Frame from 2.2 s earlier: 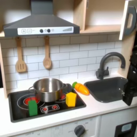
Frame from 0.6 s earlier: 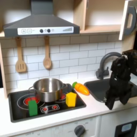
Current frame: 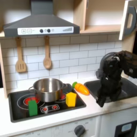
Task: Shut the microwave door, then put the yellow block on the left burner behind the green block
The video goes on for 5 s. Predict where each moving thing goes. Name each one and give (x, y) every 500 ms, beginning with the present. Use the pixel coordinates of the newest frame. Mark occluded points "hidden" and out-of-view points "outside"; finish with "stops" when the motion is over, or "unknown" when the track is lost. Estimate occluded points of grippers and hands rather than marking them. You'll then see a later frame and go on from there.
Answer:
gripper: (108, 101) (104, 99) (97, 94) (94, 89) (91, 87) (87, 82) (82, 74) (77, 69) (68, 62) (66, 56) (60, 53)

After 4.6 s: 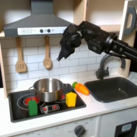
gripper: (65, 55) (58, 53) (54, 47) (58, 41) (55, 38) (52, 34) (50, 32) (49, 32) (48, 33) (46, 32) (47, 32)

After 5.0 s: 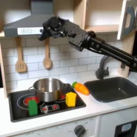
gripper: (47, 32) (59, 38) (67, 45) (71, 60) (85, 69) (93, 76) (105, 80) (114, 80) (118, 83) (120, 86) (123, 87)

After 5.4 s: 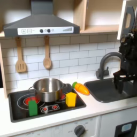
white microwave door: (128, 19) (128, 19) (128, 19) (128, 19) (128, 19) (128, 19) (127, 18) (124, 17) (118, 16) (114, 15) (115, 15)
gripper: (127, 88) (131, 87) outside outside (134, 77) (128, 74) (122, 72) (122, 72) (115, 66) (111, 63) (110, 63)

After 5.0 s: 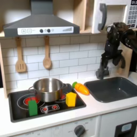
white microwave door: (115, 15) (112, 15) (110, 14) (111, 14) stops
gripper: (110, 63) (103, 63) (96, 59) (96, 60) (90, 60) (92, 65) (97, 73) (104, 84) (100, 88) (94, 90) (89, 87)

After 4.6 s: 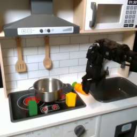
gripper: (93, 89) (88, 87) (83, 89) (79, 91) (76, 93) (74, 95) (73, 97) (73, 98) (73, 98) (74, 97) (72, 96)

